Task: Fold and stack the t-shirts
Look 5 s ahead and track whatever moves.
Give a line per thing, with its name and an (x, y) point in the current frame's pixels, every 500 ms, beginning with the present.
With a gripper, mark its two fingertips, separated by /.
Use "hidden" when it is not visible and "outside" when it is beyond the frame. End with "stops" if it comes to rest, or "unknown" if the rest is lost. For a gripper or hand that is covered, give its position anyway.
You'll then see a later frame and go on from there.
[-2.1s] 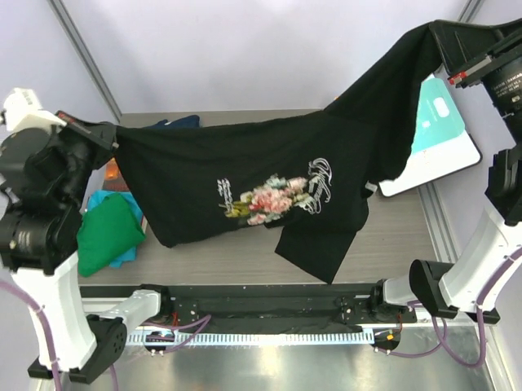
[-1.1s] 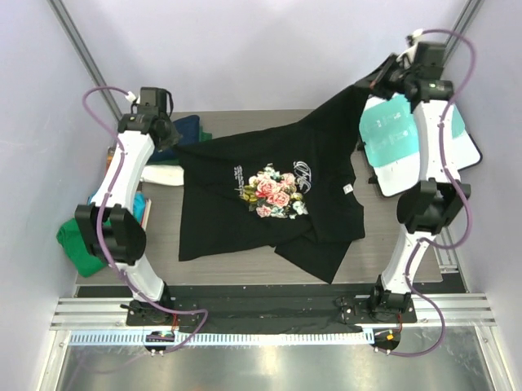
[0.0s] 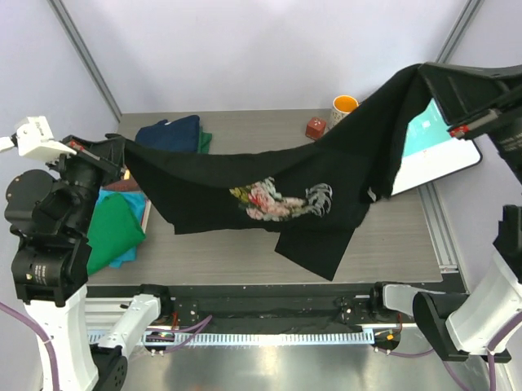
black floral t-shirt: (294, 179) (288, 187) (282, 194) (278, 199) (271, 208) (268, 210) (267, 208) (266, 209) (265, 212) (264, 219) (264, 224)
robot's left gripper: (121, 134)/(121, 134) (100, 127)/(100, 127) (64, 147)/(64, 147) (118, 124)/(118, 124) (168, 145)/(169, 145) (179, 136)/(179, 136) (179, 134)/(179, 134) (178, 141)/(178, 141) (187, 136)/(188, 135) (182, 155)/(182, 155) (171, 166)/(171, 165)
robot's right gripper: (423, 57)/(423, 57) (443, 42)/(443, 42) (472, 74)/(472, 74) (405, 53)/(405, 53) (351, 110)/(351, 110) (350, 114)/(350, 114) (352, 115)/(352, 115) (347, 122)/(347, 122) (355, 126)/(355, 126) (346, 152)/(346, 152) (338, 169)/(338, 169)

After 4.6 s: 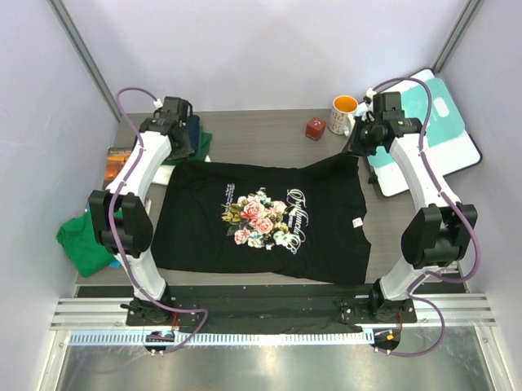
robot's left gripper: (181, 157)/(181, 157) (172, 168)/(172, 168) (172, 170)/(172, 170) (170, 188)/(170, 188) (162, 189)/(162, 189) (167, 182)/(167, 182) (163, 197)/(167, 196) (156, 193)/(169, 191) (168, 181)/(180, 179) (188, 191)/(190, 191) (189, 185)/(189, 185)
robot's right gripper: (345, 152)/(345, 152) (337, 172)/(337, 172) (336, 177)/(336, 177) (335, 197)/(335, 197) (345, 201)/(345, 201) (359, 189)/(359, 189) (347, 210)/(348, 210) (347, 195)/(352, 197) (342, 187)/(345, 188) (340, 193)/(340, 193) (348, 187)/(348, 187)

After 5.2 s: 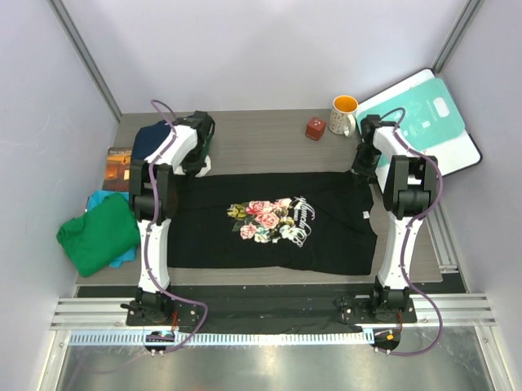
robot's left gripper: (189, 178)/(189, 178) (185, 177)/(189, 176) (184, 175)/(190, 174) (185, 190)/(191, 189) stops
robot's right gripper: (356, 186)/(356, 186) (358, 182)/(360, 182) (347, 161)/(352, 162) (324, 198)/(334, 201) (326, 186)/(336, 188) (328, 190)/(338, 192) (331, 189)/(342, 192) (332, 192)/(333, 192) (330, 191)/(338, 193) (330, 189)/(339, 191) (332, 189)/(333, 190)

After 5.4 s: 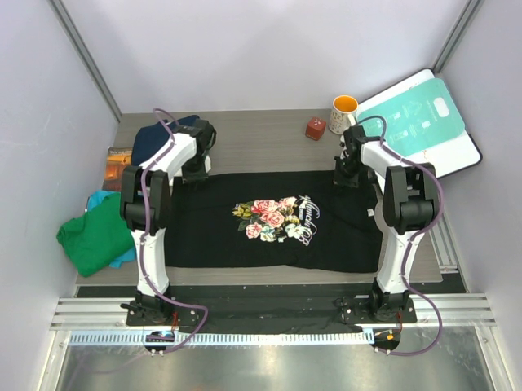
black floral t-shirt: (276, 220) (276, 220) (276, 220) (276, 220) (273, 213) (270, 205) (268, 200) stops
robot's left gripper: (189, 188)/(194, 188) (194, 190)/(198, 189) (193, 189)/(198, 189) (192, 191)/(198, 190) (197, 209)/(197, 209) (202, 189)/(202, 189) (199, 187)/(199, 187) (190, 177)/(196, 175) (191, 192)/(197, 190) stops
robot's right gripper: (334, 193)/(334, 193) (332, 194)/(333, 195) (310, 215)/(318, 216) (312, 214)/(321, 215) (324, 229)/(326, 229) (315, 201)/(316, 201) (319, 185)/(324, 186) (357, 188)/(369, 192) (368, 209)/(385, 216) (364, 205)/(382, 212) (366, 211)/(367, 211)

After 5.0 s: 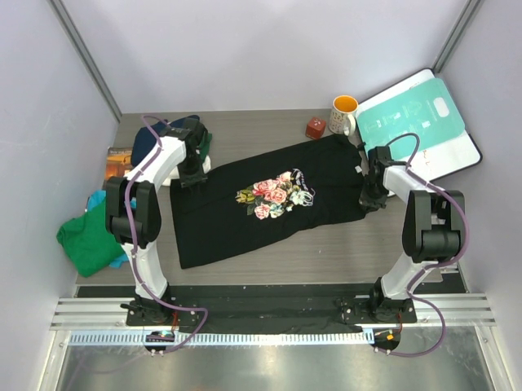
robot's left gripper: (193, 192)/(200, 190) (198, 192)/(204, 191) (197, 193)/(203, 192) (197, 197)/(203, 196) (198, 196)/(204, 195) (198, 196)/(204, 195) (200, 197)/(206, 196) (200, 197)/(206, 197) (200, 206)/(210, 205) (192, 239)/(204, 237) (183, 259)/(197, 255)
robot's right gripper: (366, 211)/(367, 211) (347, 165)/(348, 165) (304, 164)/(313, 169) (333, 165)/(346, 168) (344, 197)/(358, 201) (343, 204)/(355, 207) (346, 204)/(346, 204) (352, 181)/(352, 182) (354, 163)/(354, 163) (351, 168)/(352, 168) (347, 176)/(347, 176)

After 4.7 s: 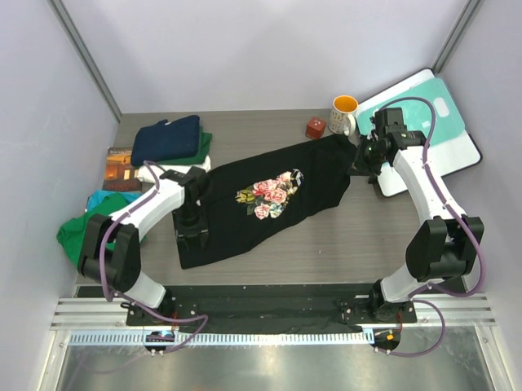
black floral t-shirt: (258, 198) (258, 198) (258, 199) (259, 197) (263, 185) stops
robot's left gripper: (189, 248)/(202, 245) (182, 259)/(198, 254) (186, 264)/(198, 260) (192, 244)/(192, 244) (177, 218)/(178, 218) (168, 213)/(180, 209) (164, 212)/(178, 207) (166, 229)/(180, 222) (168, 220)/(181, 212) (169, 218)/(182, 211) (175, 215)/(179, 213)
robot's right gripper: (350, 173)/(350, 173) (345, 178)/(346, 178) (346, 179)/(346, 179) (345, 164)/(346, 164) (338, 145)/(338, 145) (332, 148)/(333, 148) (334, 145)/(334, 146) (334, 150)/(334, 150) stops

